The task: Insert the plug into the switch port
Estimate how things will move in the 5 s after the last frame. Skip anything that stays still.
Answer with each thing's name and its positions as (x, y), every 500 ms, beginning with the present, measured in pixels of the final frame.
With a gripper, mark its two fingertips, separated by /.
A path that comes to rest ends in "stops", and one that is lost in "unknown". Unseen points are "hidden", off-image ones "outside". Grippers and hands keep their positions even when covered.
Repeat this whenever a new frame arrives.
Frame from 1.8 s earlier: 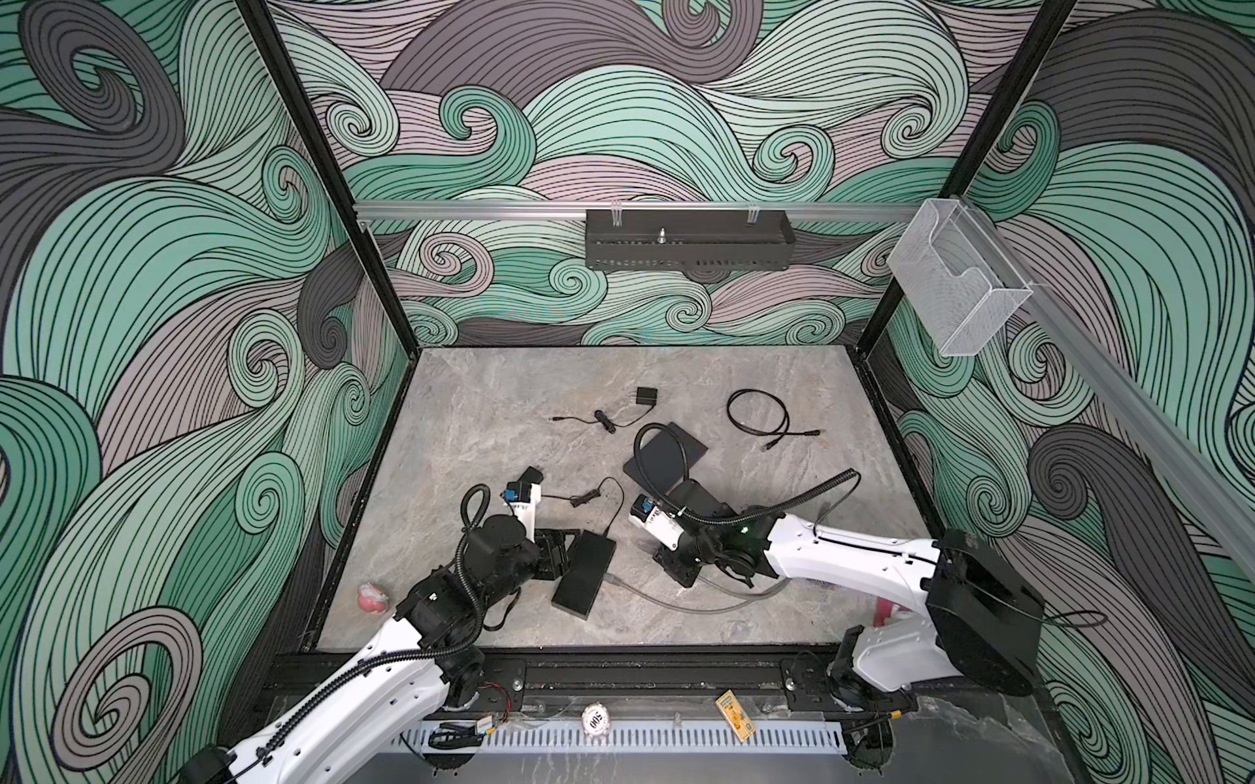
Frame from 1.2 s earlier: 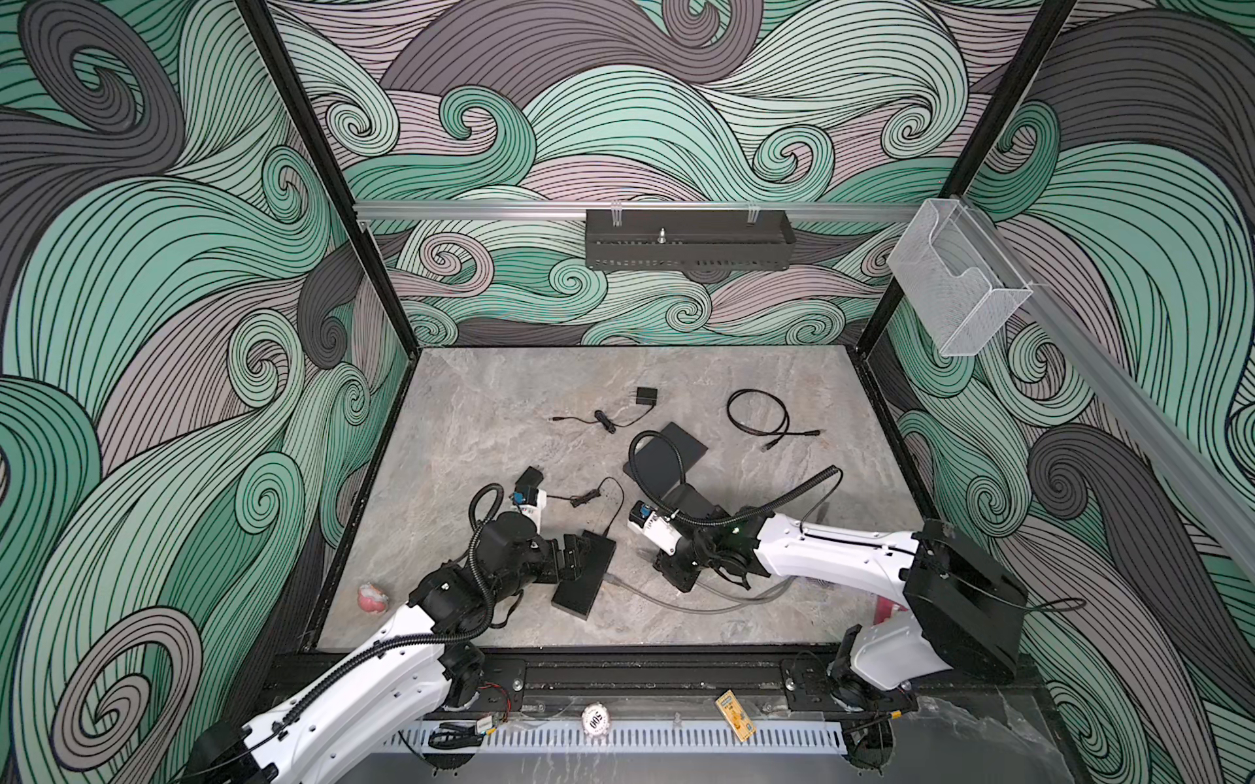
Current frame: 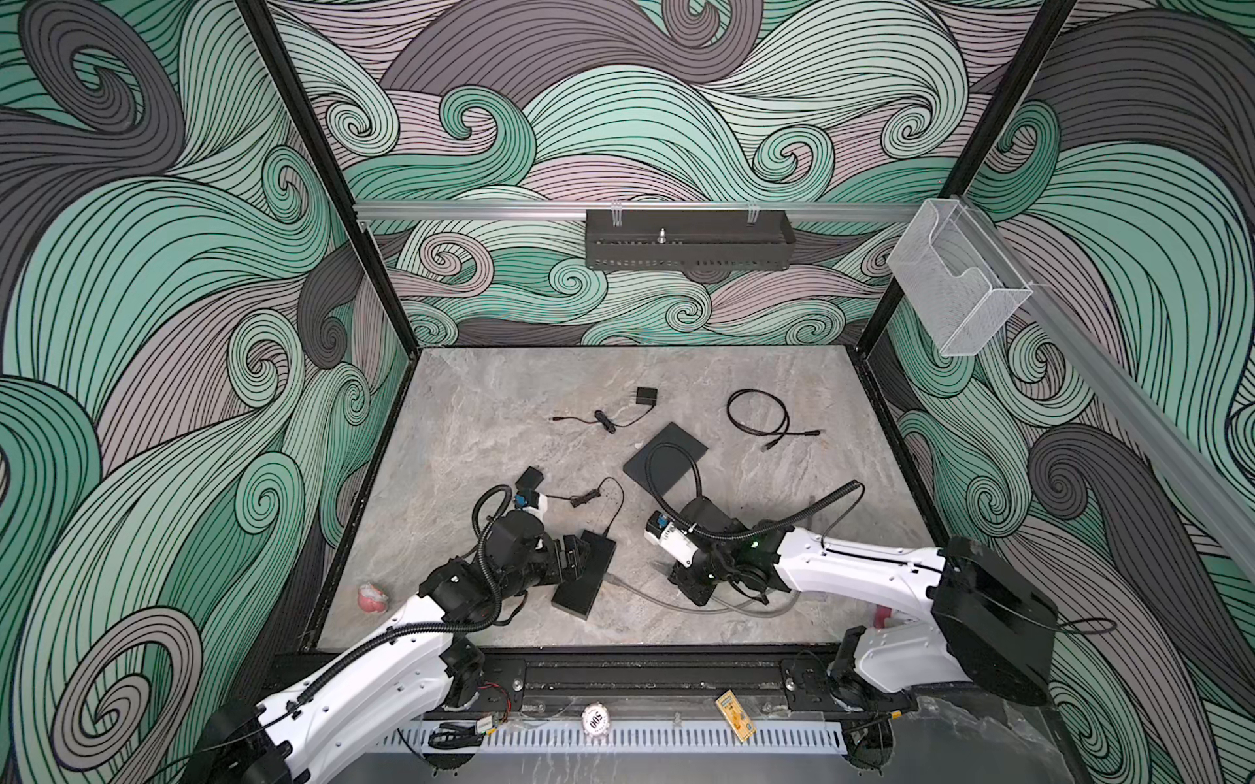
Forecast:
robot's left gripper: (547, 553)/(587, 547) (549, 551)/(586, 547) (556, 551)/(591, 548) (568, 542)/(597, 540) (574, 541)/(599, 540) stops
robot's right gripper: (672, 579)/(674, 576) (661, 580)/(663, 576) (649, 573)/(651, 569) (648, 567)/(650, 564) (641, 571)/(643, 568) (629, 575)/(631, 571) stops

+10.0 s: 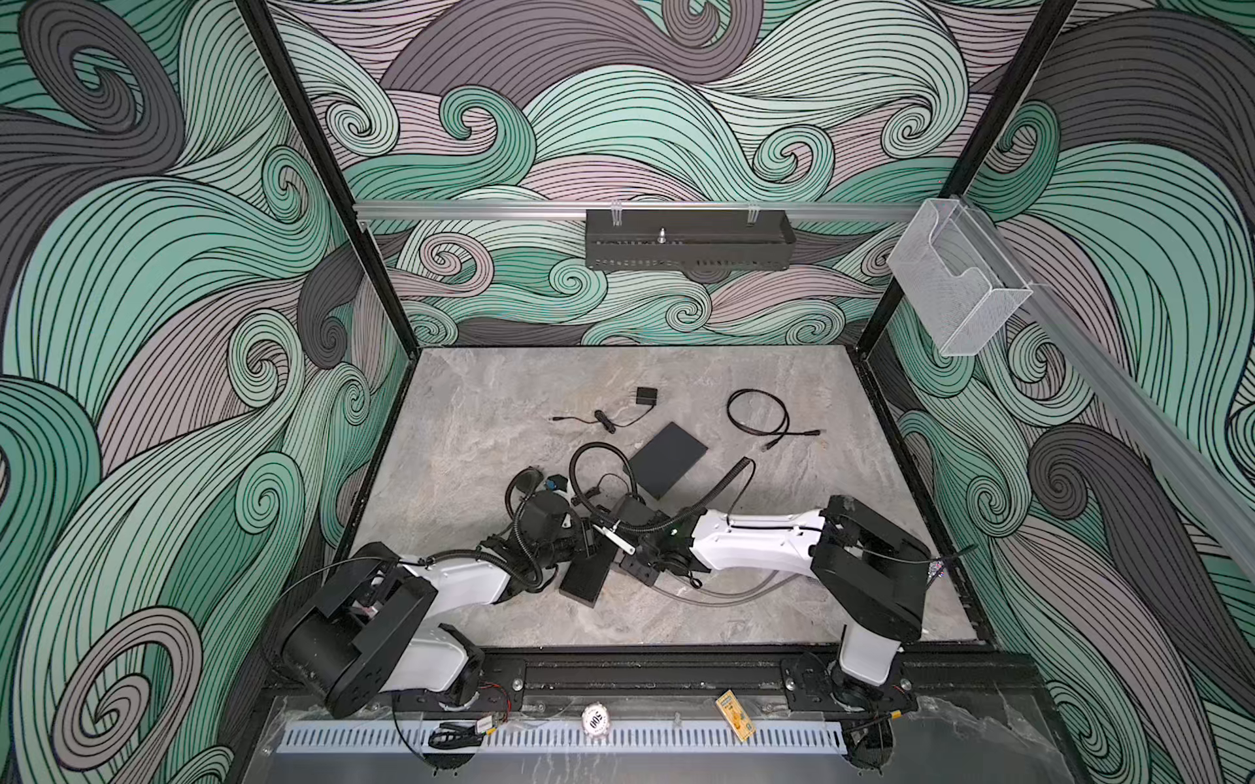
small black network switch: (588, 564) (590, 566) (585, 566) (589, 566) (593, 566) (594, 564) (588, 561) (583, 557) (574, 555) (540, 540) (523, 536)
gray ethernet cable: (716, 570) (716, 570) (714, 569) (715, 568) (716, 568) (716, 566) (712, 564) (708, 562) (703, 561) (677, 555) (663, 554)
gray ethernet cable: (724, 582) (724, 580) (720, 577) (722, 577) (724, 578) (725, 578) (720, 577) (714, 575) (707, 574) (678, 569) (663, 566)
black power adapter with cord: (573, 492) (573, 492) (569, 490) (571, 490) (573, 489) (575, 488) (575, 487) (575, 487) (574, 485) (555, 480) (540, 476)
robot's left gripper: (588, 537)/(606, 534) (585, 541)/(604, 540) (574, 552)/(594, 551) (581, 544)/(595, 544) (587, 542)/(600, 542) (589, 540)/(601, 539) (588, 539)/(600, 537) (581, 537)/(595, 535) (555, 506)/(589, 500) (520, 519)/(544, 528) (523, 532)/(550, 540)
robot's right gripper: (632, 553)/(634, 550) (632, 553)/(634, 550) (624, 549)/(626, 546) (628, 554)/(630, 551) (632, 553)/(634, 549) (632, 553)/(634, 549) (629, 552)/(631, 549) (625, 552)/(626, 548) (618, 546)/(620, 543) (586, 536)/(588, 533) (574, 549)/(584, 534)

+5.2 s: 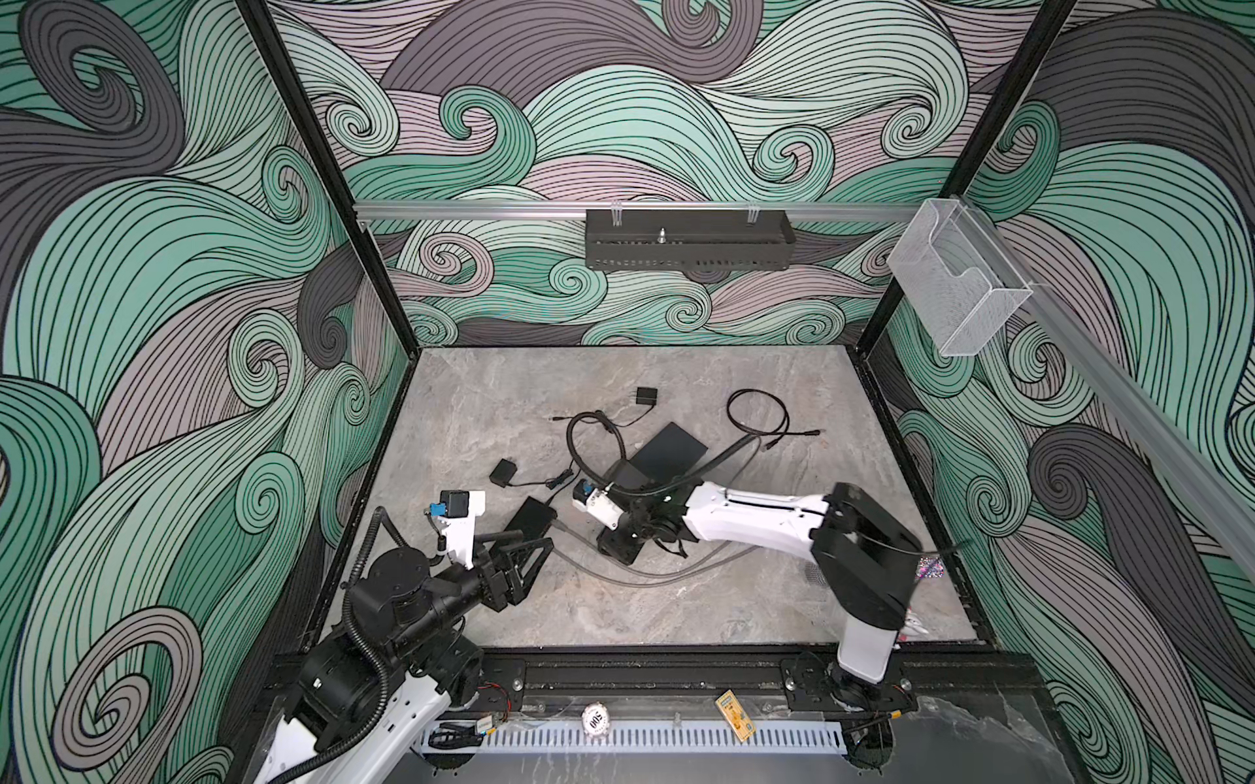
flat dark gray network switch: (665, 459) (665, 459) (665, 459) (646, 473) (633, 482) stops
black power adapter with cord: (614, 412) (614, 412) (614, 412) (614, 412) (614, 412) (614, 412) (622, 412) (663, 412) (714, 421) (726, 488) (726, 488)
robot's left gripper: (525, 533)/(552, 540) (572, 521)/(603, 518) (594, 500)/(625, 497) (588, 496)/(619, 493) (559, 491)/(588, 492) (509, 521)/(537, 534) (506, 535)/(535, 549) stops
robot's right gripper: (602, 549)/(612, 533) (670, 454)/(709, 448) (662, 412)/(700, 416) (642, 450)/(680, 454) (633, 433)/(664, 435) (597, 422)/(614, 413) (601, 423)/(613, 415) (665, 423)/(665, 423) (708, 433)/(710, 433) (721, 500)/(737, 497) (675, 478)/(710, 465)

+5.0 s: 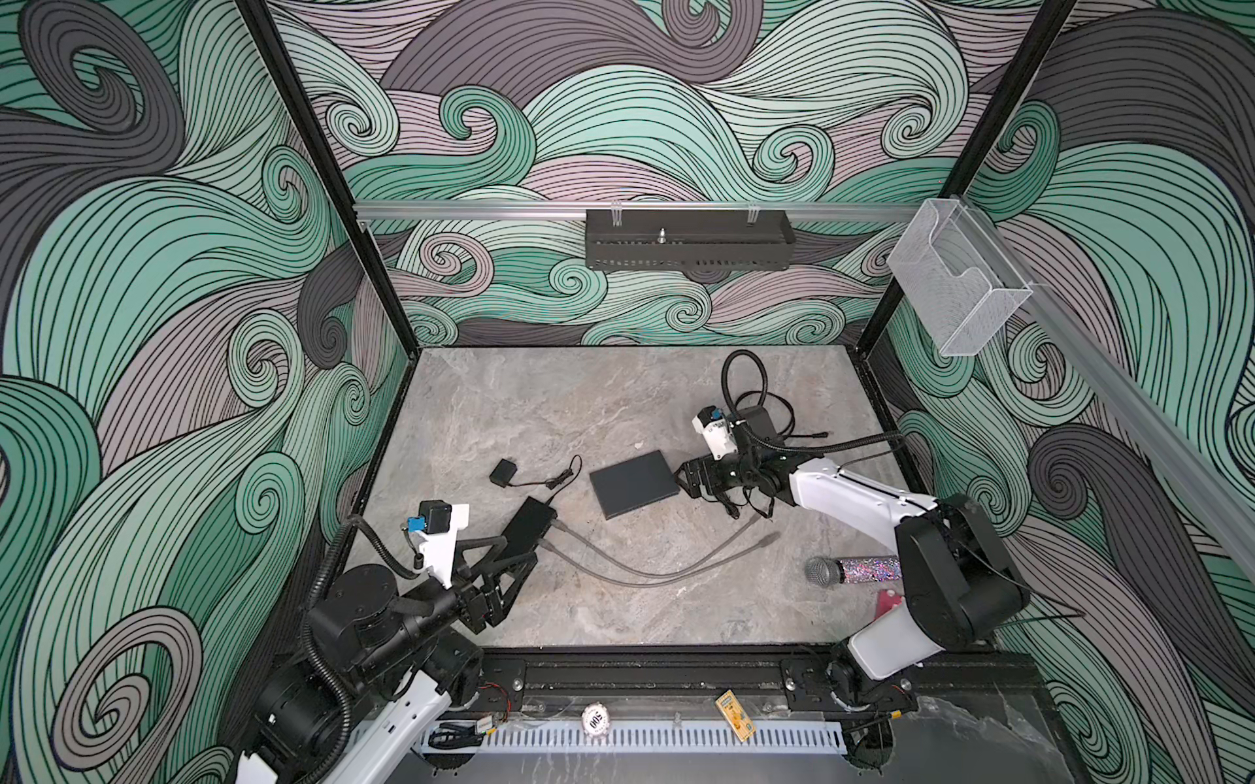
black power adapter with cord: (726, 488) (726, 488) (726, 488) (726, 490) (728, 492) (730, 494) (731, 496) (714, 523) (706, 537) stops
robot's left gripper: (508, 538)/(537, 554) (509, 538)/(537, 554) (509, 538)/(537, 554) (514, 537)/(542, 552) (515, 536)/(543, 551) (555, 517)/(579, 537) (650, 497)/(649, 539) (634, 510)/(630, 545) (639, 506)/(636, 538) (651, 513)/(647, 538) (650, 487)/(648, 516)
robot's right gripper: (675, 478)/(710, 465) (680, 471)/(693, 463) (692, 490)/(701, 485) (688, 499)/(699, 492) (690, 497)/(691, 497) (705, 492)/(705, 491) (695, 494)/(696, 494) (677, 524)/(678, 523) (667, 544)/(667, 543) (675, 541)/(675, 540) (673, 532)/(674, 531)

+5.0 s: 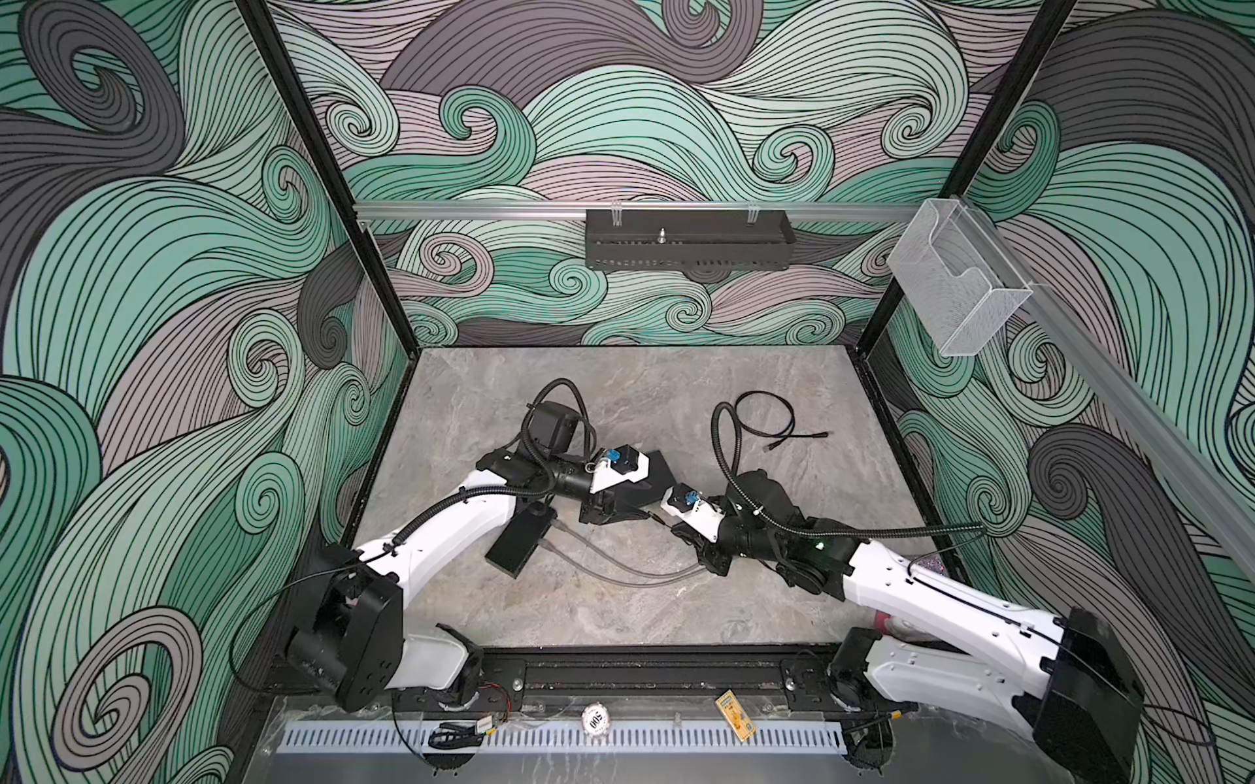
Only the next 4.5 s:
robot's left gripper: (650, 487)/(648, 516) (655, 499)/(652, 524) (658, 503)/(656, 520) (656, 502)/(655, 517) (655, 501)/(654, 516) (655, 503)/(654, 515) (655, 510)/(654, 511) (657, 511)/(657, 512) stops
robot's right gripper: (673, 532)/(674, 531) (675, 525)/(676, 524) (675, 524)/(675, 523) (674, 525)/(675, 524) (674, 525)/(675, 524) (674, 527)/(674, 526) (670, 537)/(679, 515) (676, 540)/(700, 499) (663, 547)/(684, 509) (672, 540)/(680, 520)

